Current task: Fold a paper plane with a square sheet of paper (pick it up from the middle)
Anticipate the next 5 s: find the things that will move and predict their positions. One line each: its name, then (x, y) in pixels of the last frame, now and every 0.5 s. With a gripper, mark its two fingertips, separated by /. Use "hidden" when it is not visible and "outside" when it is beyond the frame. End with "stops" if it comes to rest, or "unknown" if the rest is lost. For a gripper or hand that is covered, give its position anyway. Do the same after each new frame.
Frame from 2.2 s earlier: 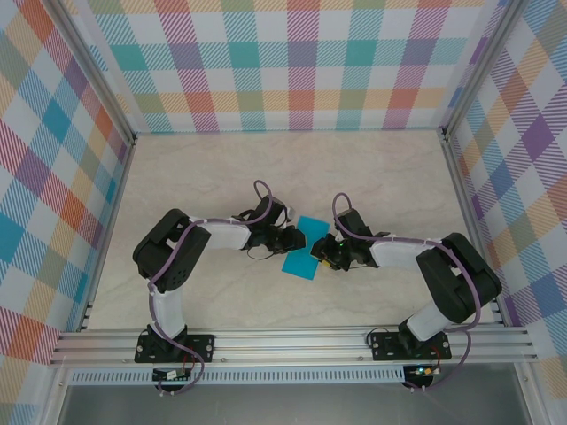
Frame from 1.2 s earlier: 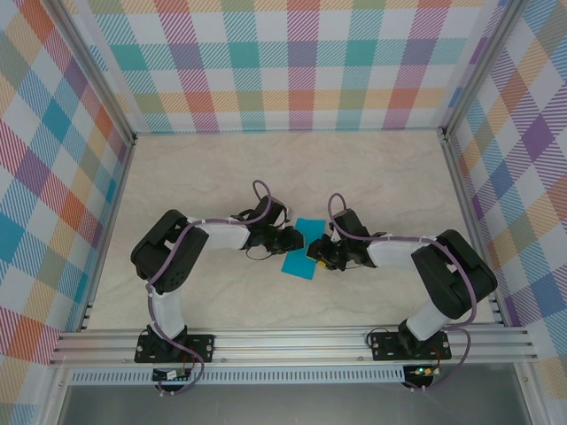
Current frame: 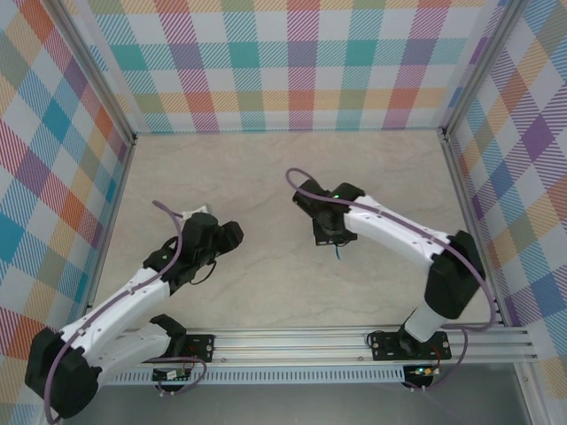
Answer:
turquoise paper sheet: (337, 232) (307, 249) stops
robot's left gripper: (220, 237)/(237, 229) (197, 244)/(216, 234) (241, 248)/(253, 243) (281, 234)/(286, 232) (298, 241)/(301, 240) (297, 242)/(300, 241) (297, 242)/(300, 241) (297, 242)/(300, 241) (289, 242)/(299, 240) (296, 271)/(309, 282) (298, 270)/(310, 282)
robot's right gripper: (334, 236)/(335, 236) (272, 262)/(286, 258) (296, 259)/(299, 260) (296, 250)/(303, 253) (317, 252)/(328, 259) (314, 256)/(324, 262) (311, 253)/(320, 259) (309, 243)/(318, 249) (315, 251)/(316, 252) stops

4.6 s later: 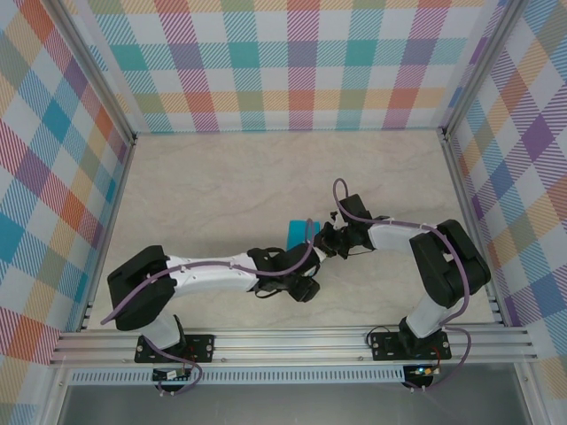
robot's left gripper: (299, 275)/(312, 288) (299, 267)/(311, 279) (306, 269)/(306, 269) (305, 264)/(305, 264) (300, 263)/(300, 263) (301, 261)/(301, 261) (297, 257)/(297, 257) (295, 256)/(295, 256) stops
robot's right gripper: (312, 248)/(313, 249) (312, 249)/(313, 250) (312, 249)/(314, 251) (316, 247)/(323, 251) (312, 234)/(316, 236) (304, 234)/(307, 235) stops

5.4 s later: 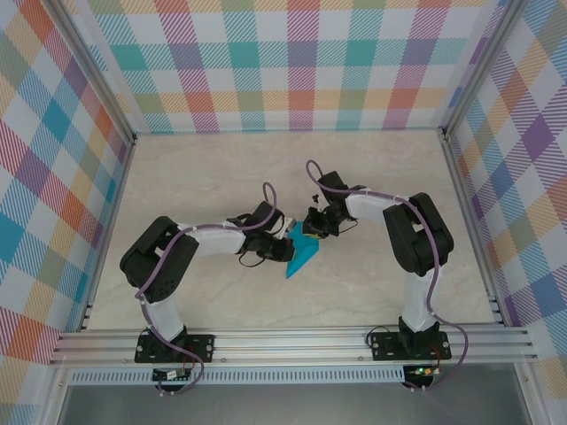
robot's right gripper: (304, 234)/(307, 235) (310, 228)/(313, 229) (305, 265)/(305, 265) (289, 269)/(289, 269) (290, 272)/(290, 272) (292, 273)/(292, 273) (289, 272)/(289, 272) (289, 272)/(289, 272) (292, 266)/(292, 266) (297, 259)/(297, 259) (303, 257)/(303, 257)

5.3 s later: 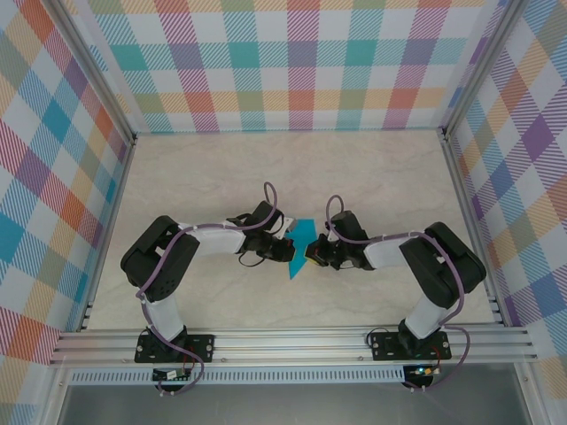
robot's left gripper: (292, 256)/(292, 256) (292, 256)/(292, 256) (292, 256)/(292, 256) (292, 256)/(292, 256) (292, 256)/(292, 256) (292, 256)/(292, 256) (292, 256)/(292, 256) (292, 256)/(292, 256) (292, 256)/(292, 256) (291, 256)/(291, 256) (276, 245)/(287, 247)
robot's right gripper: (305, 255)/(305, 255) (311, 247)/(311, 247) (314, 243)/(314, 243) (315, 243)/(315, 243) (307, 251)/(307, 251) (291, 273)/(291, 273) (291, 276)/(291, 276) (287, 275)/(287, 275) (311, 243)/(311, 243) stops

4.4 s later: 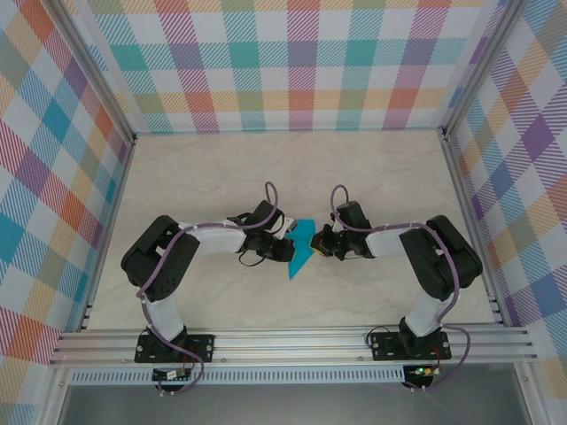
robot's left gripper: (291, 256)/(291, 256) (279, 251)/(289, 253) (289, 248)/(292, 248) (292, 256)/(294, 256) (290, 253)/(291, 254) (290, 254)/(290, 254) (289, 253)/(291, 253) (287, 251)/(290, 252) (285, 242)/(292, 243) (278, 253)/(287, 254) (285, 260)/(297, 264)
robot's right gripper: (310, 246)/(310, 246) (310, 247)/(310, 247) (311, 250)/(311, 250) (313, 246)/(316, 248) (309, 249)/(315, 253) (307, 249)/(313, 253) (311, 247)/(319, 254) (306, 247)/(314, 253) (303, 245)/(309, 249) (302, 249)/(308, 251) (303, 248)/(304, 249)

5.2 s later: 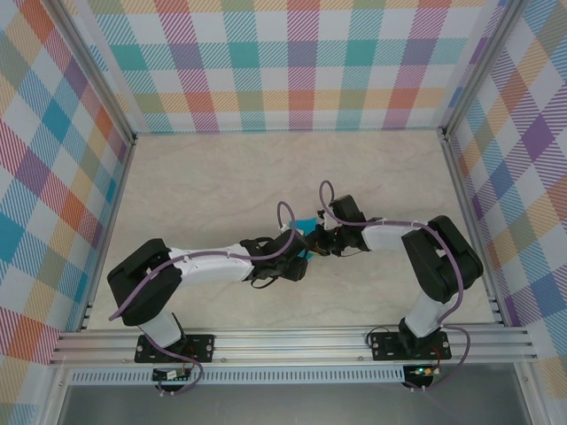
robot's left gripper: (287, 263)/(301, 267) (288, 263)/(300, 267) (288, 263)/(294, 265) (286, 263)/(295, 265) (286, 264)/(292, 266) (288, 265)/(289, 265) stops
robot's right gripper: (303, 248)/(303, 249) (302, 249)/(303, 249) (302, 248)/(302, 248) (301, 247)/(301, 248) (300, 246)/(300, 246) (299, 246)/(300, 247) (302, 236)/(310, 241) (309, 241)/(318, 246) (301, 251)/(303, 252) (293, 246)/(295, 247) (292, 244)/(294, 245)

